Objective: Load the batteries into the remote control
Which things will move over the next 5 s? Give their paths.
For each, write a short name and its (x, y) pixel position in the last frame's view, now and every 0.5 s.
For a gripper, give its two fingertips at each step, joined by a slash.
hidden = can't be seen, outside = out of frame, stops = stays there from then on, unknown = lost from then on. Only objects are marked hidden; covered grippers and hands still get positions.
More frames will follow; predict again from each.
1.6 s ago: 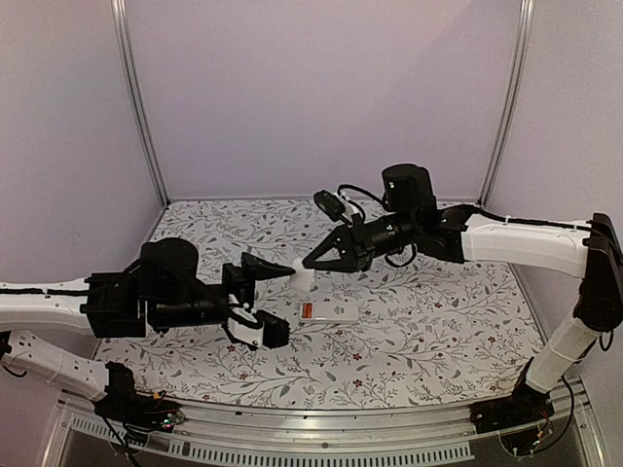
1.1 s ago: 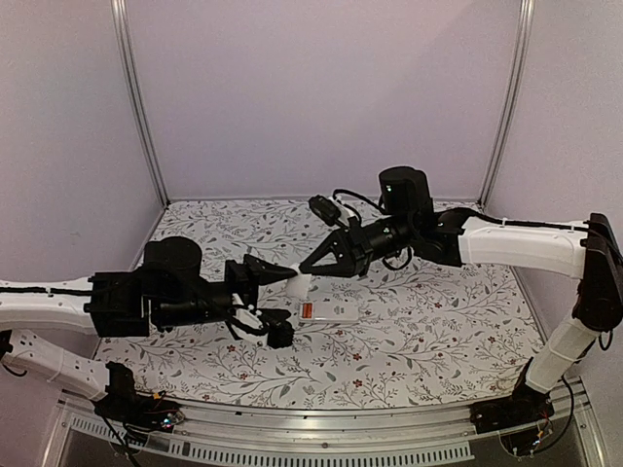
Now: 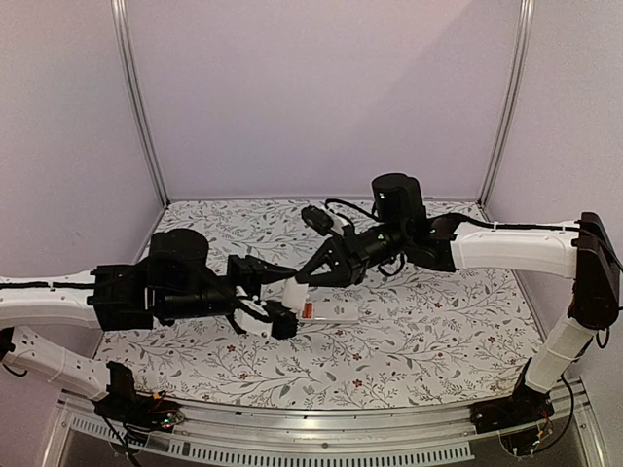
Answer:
white battery cover: (295, 295) (299, 299) (302, 304) (303, 305) (304, 307) (305, 308) (304, 310) (304, 310) (303, 312) (295, 315) (287, 320)
robot's left gripper: (295, 273)/(290, 303) (290, 274)/(288, 304) (300, 289)/(299, 313) (299, 297)/(298, 316) (299, 299)/(298, 316) (300, 302)/(299, 319) (301, 302)/(300, 318) (300, 303)/(299, 319) (300, 304)/(299, 322) (299, 305)/(298, 325) (297, 292)/(298, 312)
robot's right gripper: (298, 280)/(299, 283) (328, 256)/(332, 268) (336, 262)/(340, 269) (333, 279)/(335, 282) (326, 286)/(328, 289) (312, 296)/(313, 298) (308, 301)/(310, 303) (303, 303)/(305, 304) (305, 309)/(307, 310) stops

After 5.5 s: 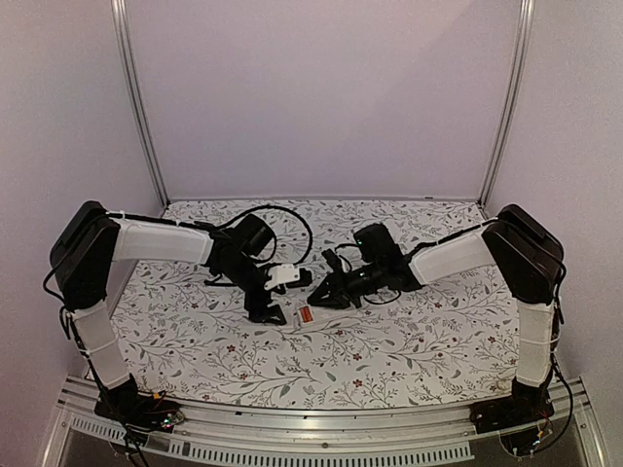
white battery cover: (286, 321) (287, 320) (290, 319) (295, 314) (301, 310) stops
robot's left gripper: (284, 294)/(284, 324) (283, 304)/(281, 330) (284, 313)/(283, 332) (290, 309)/(291, 327) (297, 301)/(299, 319) (298, 306)/(300, 323) (299, 306)/(300, 323) (298, 306)/(299, 324) (299, 305)/(300, 324) (300, 301)/(301, 324) (287, 273)/(298, 306)
robot's right gripper: (310, 301)/(312, 302) (329, 292)/(331, 294) (332, 285)/(334, 287) (334, 285)/(336, 287) (333, 284)/(335, 286) (323, 288)/(324, 290) (308, 302)/(309, 304) (303, 304)/(307, 308) stops

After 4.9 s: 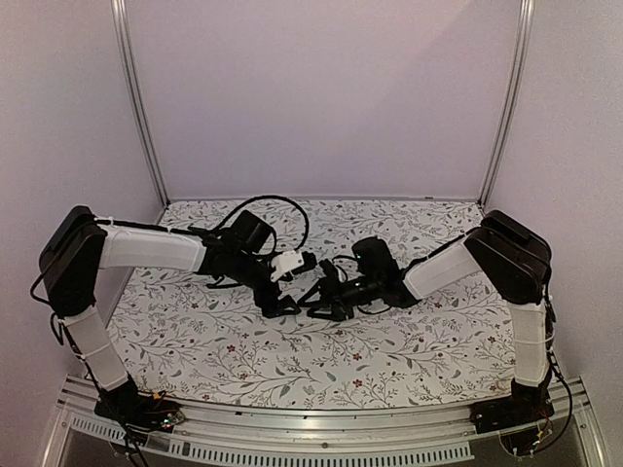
robot's left gripper: (291, 281)/(299, 312) (260, 253)/(286, 277) (258, 271)/(280, 272) (283, 303)/(295, 303) (297, 305)/(305, 305) (290, 305)/(302, 305) (288, 309)/(299, 309) (297, 311)/(304, 311) (300, 310)/(305, 310) (300, 310)/(308, 311) (298, 267)/(325, 283)
robot's right gripper: (299, 304)/(308, 314) (316, 281)/(324, 290) (353, 289)/(365, 293) (356, 307)/(367, 309) (353, 305)/(363, 308) (352, 307)/(361, 309) (351, 307)/(359, 310) (352, 310)/(358, 312) (353, 312)/(358, 314) (353, 311)/(359, 313) (365, 274)/(379, 281)

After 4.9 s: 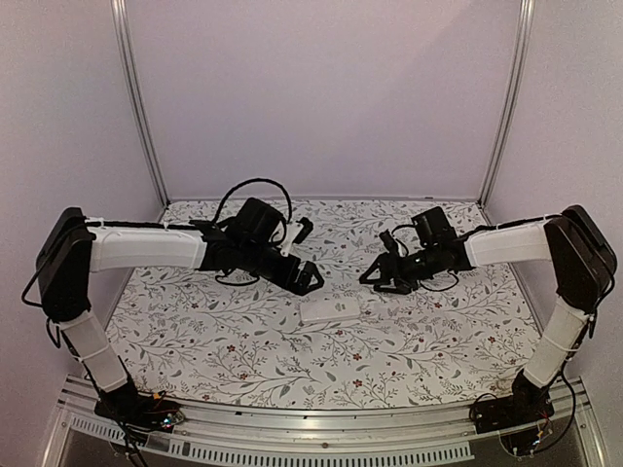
white remote control: (330, 310) (330, 310) (331, 310) (337, 296) (347, 257) (354, 235) (356, 229) (356, 230) (355, 256) (352, 293) (351, 304)
white battery cover: (309, 312) (309, 312) (310, 312) (316, 302) (330, 275) (339, 261) (342, 257) (345, 257) (348, 258) hidden hidden
robot's left gripper: (294, 273)/(323, 286) (317, 280)/(331, 306) (325, 296)/(332, 322) (324, 304)/(328, 321) (337, 258)/(341, 272) (352, 236)/(350, 248) (356, 230)/(352, 242) (351, 228)/(349, 244) (279, 206)/(303, 216) (246, 223)/(278, 229) (231, 227)/(265, 233)
robot's right gripper: (362, 281)/(375, 288) (394, 227)/(418, 229) (407, 224)/(434, 227) (409, 215)/(433, 217) (397, 218)/(410, 214) (376, 216)/(380, 207) (361, 217)/(363, 211) (358, 217)/(361, 213) (354, 232)/(370, 233) (336, 281)/(355, 275) (335, 298)/(353, 289)

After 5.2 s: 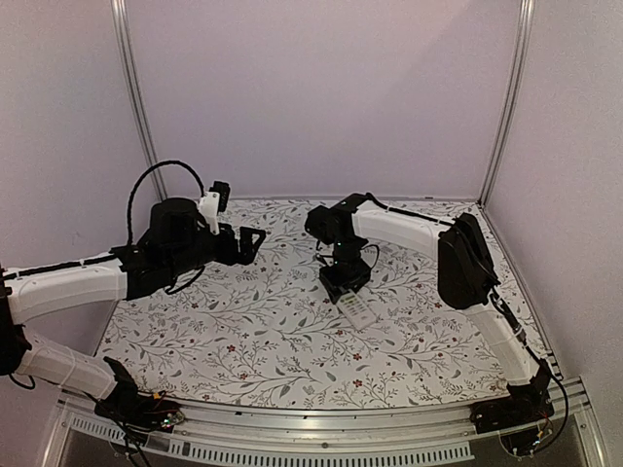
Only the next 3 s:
white remote control: (351, 306) (351, 306) (351, 306) (344, 308) (332, 311) stops
robot's left gripper: (230, 228)/(264, 234) (233, 230)/(266, 236) (243, 225)/(276, 229) (244, 223)/(277, 226) (245, 223)/(278, 225) (257, 218)/(290, 217) (249, 223)/(281, 217)
robot's right gripper: (335, 301)/(354, 292) (335, 299)/(367, 288) (374, 286)/(405, 267) (371, 307)/(398, 284) (346, 320)/(374, 301) (345, 295)/(374, 279) (372, 244)/(402, 240)

